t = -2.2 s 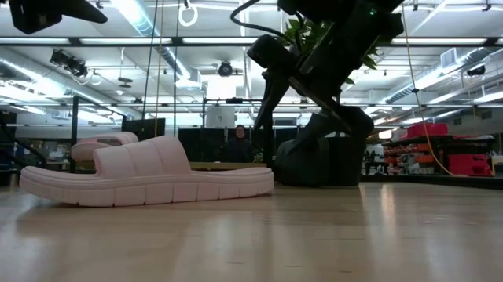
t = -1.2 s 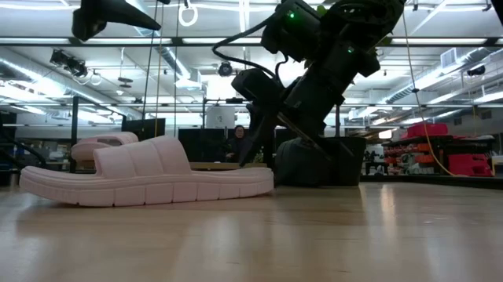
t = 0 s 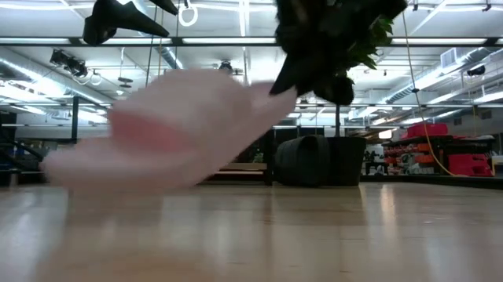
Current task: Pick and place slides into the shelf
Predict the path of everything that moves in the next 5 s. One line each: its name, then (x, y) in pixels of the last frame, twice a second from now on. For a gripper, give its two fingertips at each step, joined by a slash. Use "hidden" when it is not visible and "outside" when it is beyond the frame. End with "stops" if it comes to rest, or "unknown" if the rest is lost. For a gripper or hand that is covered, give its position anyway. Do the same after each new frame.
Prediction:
pink slide sandal: (169, 132) (217, 6) (228, 22) (215, 14) (204, 4) (194, 10) (182, 6) (187, 17) (190, 20) (190, 11) (190, 12)
robot's left gripper: (167, 33)/(175, 13) (167, 32)/(173, 8) (161, 8)/outside (150, 27)/outside (166, 29)/outside (183, 7)/outside (192, 11)/outside (190, 12)/outside (191, 12)/outside (187, 0)/outside (184, 15)/(185, 2)
robot's right gripper: (273, 96)/(275, 100) (294, 2)/(295, 7) outside outside outside outside outside outside outside outside outside

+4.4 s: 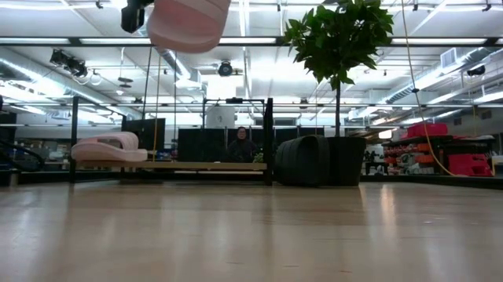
pink slide sandal: (190, 11) (190, 12) (185, 33) (177, 51) (177, 43) (176, 38) (176, 34) (173, 27) (186, 39) (182, 72) (172, 98)
robot's left gripper: (189, 1)/outside (184, 12)/outside (177, 39)/(179, 26) (167, 57)/(169, 48) (166, 56)/(167, 47) (166, 53)/(167, 44) (164, 46)/(165, 38) (162, 42)/(163, 26) (149, 18)/outside outside outside
robot's right gripper: outside outside outside outside (170, 23)/(165, 12) (170, 35)/(167, 25) (178, 43)/(176, 32) (178, 37)/(178, 35) (187, 40)/(188, 38) (179, 43)/(180, 43) (167, 66)/(167, 65)

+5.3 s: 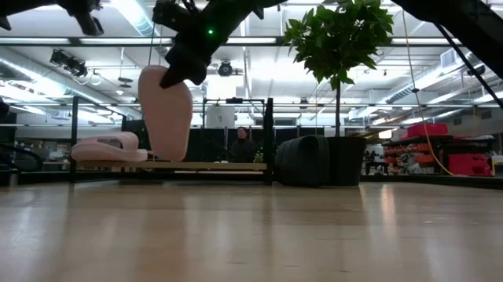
pink slide sandal: (166, 113) (167, 118) (168, 123) (165, 127) (161, 130) (158, 134) (157, 140) (155, 146) stops
robot's left gripper: outside outside (69, 5)/outside (68, 7)/outside stops
robot's right gripper: (163, 83)/(164, 82) (169, 84)/(170, 82) (165, 99)/(166, 97) (164, 102)/(165, 100) (158, 120)/(159, 119) (151, 119)/(152, 118) (154, 123)/(157, 120) (151, 123)/(156, 120) (153, 126)/(159, 123) (172, 96)/(176, 96) (257, 87)/(259, 86)

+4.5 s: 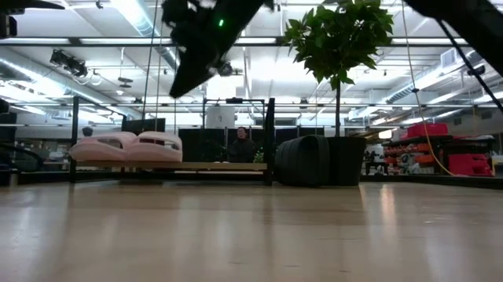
black slide sandal: (303, 161) (303, 161) (303, 161) (303, 161) (303, 161) (303, 161) (303, 161) (303, 161) (303, 161) (304, 160) (327, 157)
robot's left gripper: (67, 8)/outside (66, 8)/outside outside (155, 17)/(155, 2) (193, 49)/(196, 36) (210, 54)/(213, 42) (210, 53)/(214, 41) (210, 53)/(214, 41) (210, 53)/(213, 41) (210, 52)/(213, 41) (207, 57)/(210, 46)
robot's right gripper: (172, 96)/(176, 96) (257, 87)/(259, 86) (325, 87)/(327, 86) (384, 106)/(389, 107) (350, 116)/(364, 125) (325, 121)/(350, 138) (317, 127)/(338, 141) (309, 142)/(330, 156) (318, 148)/(322, 151) (320, 145)/(325, 149) (364, 149)/(370, 154)

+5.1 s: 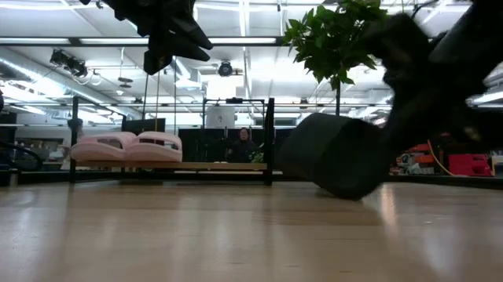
black slide sandal: (334, 156) (346, 62) (316, 16) (307, 37) (295, 28) (282, 13) (267, 0) (255, 0) (251, 0) (243, 2) (227, 12)
robot's left gripper: (206, 58)/(209, 48) (207, 60)/(210, 51) (208, 62)/(211, 52) (199, 44)/(200, 28) (193, 53)/(197, 35) (179, 47)/(185, 29) (184, 18)/outside (192, 14)/outside (194, 5)/outside (190, 4)/outside (166, 30)/(167, 22)
robot's right gripper: (385, 149)/(391, 154) (425, 24)/(425, 28) outside (371, 2)/(371, 4) outside outside outside outside outside outside outside

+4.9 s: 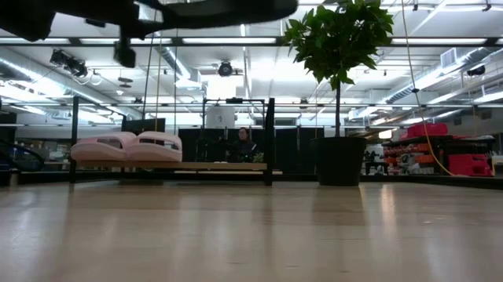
black slide sandal: (229, 7) (219, 31) (211, 49) (216, 46) (216, 38) (212, 34) (214, 23) (217, 13) (213, 3) stops
robot's left gripper: (175, 22)/(176, 14) (148, 47)/(150, 40) (173, 59)/(173, 53) (181, 58)/(180, 51) (182, 52)/(180, 45) (183, 46)/(182, 41) (172, 37)/(171, 31) (183, 29)/(182, 23) (185, 20)/(184, 14) (186, 14)/(184, 8) (187, 13)/(185, 7)
robot's right gripper: outside outside outside outside outside outside outside outside/(217, 9) outside/(199, 19) outside/(197, 15) outside/(205, 19)

